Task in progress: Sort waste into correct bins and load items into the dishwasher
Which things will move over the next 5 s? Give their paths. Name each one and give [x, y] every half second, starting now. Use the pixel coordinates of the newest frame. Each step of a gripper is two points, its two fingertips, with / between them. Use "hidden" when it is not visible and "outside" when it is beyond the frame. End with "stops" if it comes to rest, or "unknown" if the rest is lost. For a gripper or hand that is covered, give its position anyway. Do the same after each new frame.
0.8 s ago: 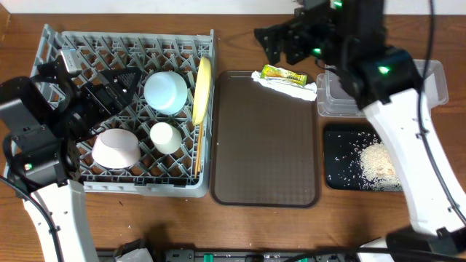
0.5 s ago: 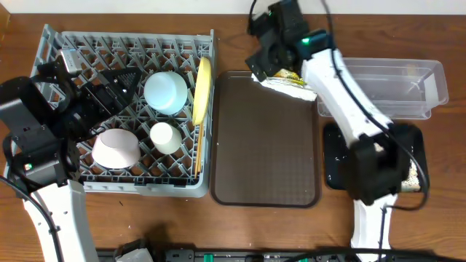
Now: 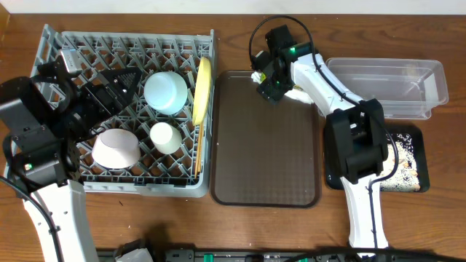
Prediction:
yellow-green snack wrapper: [282, 80] [279, 94] [300, 70] [364, 72] [382, 93] [361, 102] stops
crumpled white napkin: [284, 88] [280, 99] [295, 74] [351, 74] [375, 92] [368, 97] stops
robot's right gripper: [267, 96]/[283, 81] [278, 106]/[281, 103] [280, 82]/[280, 82] [389, 65]/[389, 65] [386, 82]/[388, 85] [388, 66]/[397, 79] [387, 50]/[422, 63] [387, 51]/[422, 63] [404, 44]/[450, 49] [430, 62]/outside [368, 124]/[423, 115]

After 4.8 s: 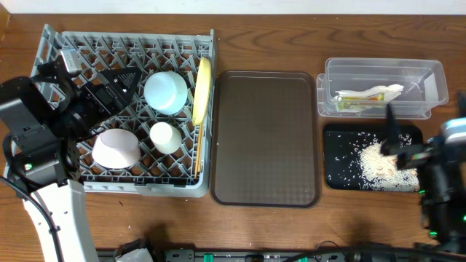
robot's left gripper: [122, 79]/[139, 69] [122, 79]/[139, 69] [122, 79]/[139, 69] [122, 79]/[139, 69] [122, 79]/[139, 69] [127, 98]/[146, 87] [126, 134]/[158, 133] [119, 135]/[151, 135] [123, 148]/[154, 143] stops
robot's right gripper: [392, 99]/[458, 89] [348, 142]/[396, 134] [336, 153]/[377, 144] stops

